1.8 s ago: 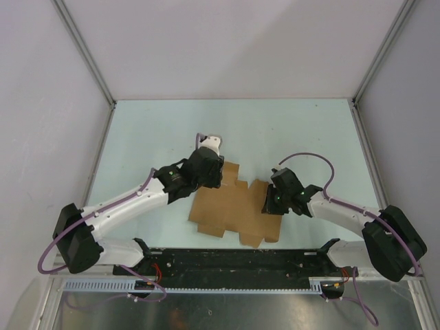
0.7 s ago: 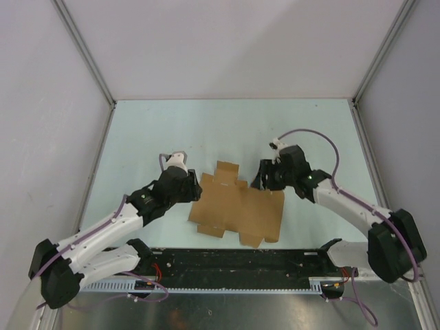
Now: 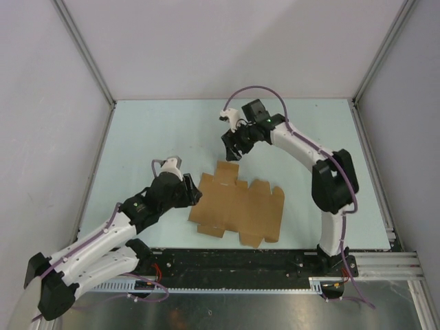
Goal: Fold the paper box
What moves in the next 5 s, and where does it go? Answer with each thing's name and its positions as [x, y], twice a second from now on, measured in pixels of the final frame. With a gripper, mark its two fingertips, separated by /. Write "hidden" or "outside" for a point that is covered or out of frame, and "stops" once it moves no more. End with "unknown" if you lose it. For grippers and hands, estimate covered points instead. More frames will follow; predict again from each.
robot's left gripper: [189, 194]/[200, 193] [188, 195]/[199, 194] [187, 195]/[198, 193] [187, 195]/[198, 193] [185, 193]/[196, 192] [181, 186]/[196, 184] [166, 176]/[187, 169] [164, 174]/[184, 167] [166, 173]/[184, 168] [169, 176]/[186, 171] [169, 178]/[186, 172]
robot's right gripper: [228, 160]/[236, 150] [225, 168]/[230, 159] [227, 168]/[230, 165] [232, 165]/[232, 165] [254, 164]/[254, 164] [270, 175]/[272, 175] [269, 147]/[289, 152] [262, 133]/[276, 138] [250, 151]/[259, 152] [251, 166]/[259, 167] [251, 167]/[253, 167]

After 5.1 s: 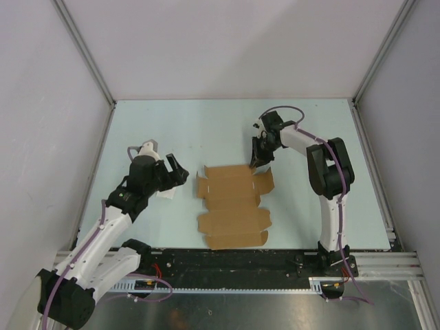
robot's left gripper: [169, 178]/[186, 172] [169, 182]/[186, 177] [174, 187]/[189, 182] [193, 188]/[198, 187] [185, 181]/[189, 181] [194, 181]/[196, 181] [206, 183]/[209, 184] [206, 183]/[213, 185] [205, 183]/[212, 186] stops
robot's right gripper: [251, 167]/[252, 167] [254, 167]/[254, 167] [259, 170]/[259, 170] [263, 168]/[263, 168] [267, 171]/[267, 171] [269, 174]/[269, 174] [267, 174]/[267, 174] [266, 175]/[266, 175] [265, 176]/[266, 176] [260, 182]/[262, 182] [256, 187]/[258, 186]

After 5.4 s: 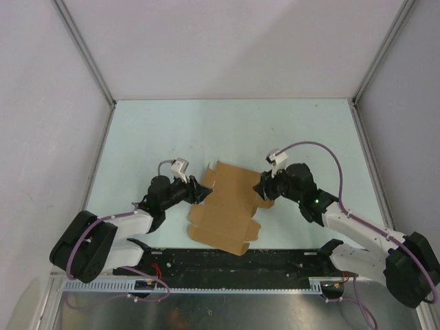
brown cardboard box blank: [228, 208] [228, 208] [228, 208] [228, 208] [228, 208] [230, 202] [233, 195] [239, 189] [236, 194] [231, 199] [228, 202]
robot's left gripper: [204, 186]/[211, 189] [204, 185]/[211, 188] [203, 184]/[210, 187] [202, 184]/[209, 187] [201, 183]/[207, 185] [191, 169]/[199, 170] [187, 169]/[195, 169] [192, 167]/[196, 168] [194, 166]/[196, 166] [192, 168]/[197, 169] [197, 176]/[199, 176]
robot's right gripper: [254, 187]/[261, 182] [253, 147]/[264, 143] [252, 166]/[260, 164] [244, 175]/[249, 173] [247, 178]/[247, 178] [250, 178]/[250, 178] [259, 171]/[259, 171] [261, 168]/[261, 168] [256, 168]/[256, 168] [250, 175]/[250, 175] [247, 174]/[247, 174]

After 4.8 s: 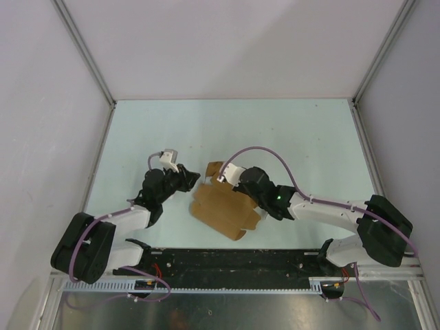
brown cardboard box blank: [228, 201] [228, 202] [228, 202] [229, 201] [225, 203] [224, 203] [222, 203] [219, 205] [218, 207] [218, 210] [222, 208]
robot's left gripper: [195, 173]/[198, 174] [202, 180]/[204, 180] [207, 180]/[208, 181] [208, 181]/[209, 181] [210, 181]/[211, 181] [211, 181]/[211, 181] [204, 175]/[204, 175] [198, 180]/[198, 180] [195, 184]/[195, 184] [195, 184]/[197, 184] [180, 176]/[185, 177]
robot's right gripper: [248, 175]/[248, 175] [246, 175]/[246, 175] [244, 175]/[244, 175] [244, 175]/[244, 175] [243, 178]/[243, 178] [241, 177]/[241, 177] [239, 178]/[239, 178] [234, 181]/[234, 181] [230, 183]/[230, 183] [227, 185]/[227, 185] [231, 186]/[231, 186]

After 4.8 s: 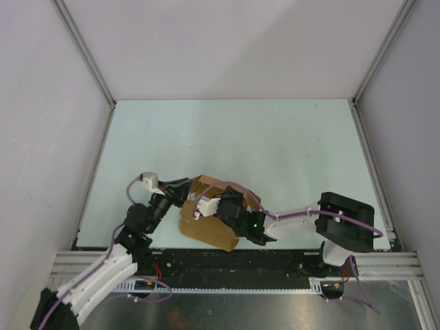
brown cardboard box blank: [218, 212] [230, 199] [236, 192] [239, 188] stops
robot's left gripper: [188, 178]/[191, 179] [182, 185]/[187, 185] [189, 180]/[193, 180] [199, 162]/[210, 167] [200, 166]/[211, 170] [204, 156]/[212, 160] [206, 162]/[212, 164] [216, 167]/[221, 170] [215, 167]/[220, 171] [210, 167]/[216, 170] [211, 169]/[216, 171]
robot's right gripper: [228, 187]/[228, 187] [244, 176]/[244, 176] [255, 163]/[255, 163] [251, 168]/[251, 168] [254, 165]/[254, 165] [252, 167]/[252, 167] stops

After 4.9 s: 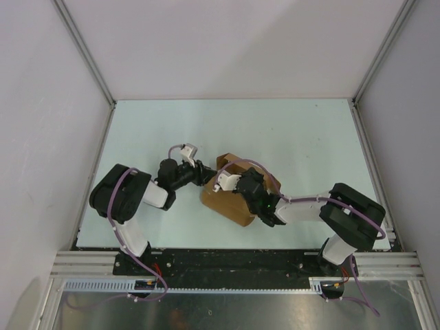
robot's left gripper: [211, 168]/[216, 171] [212, 167]/[217, 170] [214, 166]/[220, 169] [214, 165]/[223, 170] [219, 165]/[228, 170] [215, 166]/[225, 170] [209, 163]/[220, 167] [208, 163]/[218, 167] [208, 164]/[217, 168] [209, 164]/[218, 169] [212, 167]/[221, 172]
robot's right gripper: [251, 168]/[251, 168] [249, 170]/[249, 170] [248, 171]/[248, 171] [248, 172]/[248, 172] [247, 172]/[247, 172] [247, 172]/[247, 172] [247, 173]/[247, 173] [246, 173]/[246, 173] [245, 175]/[245, 175] [243, 180]/[244, 176] [242, 182]/[244, 177]

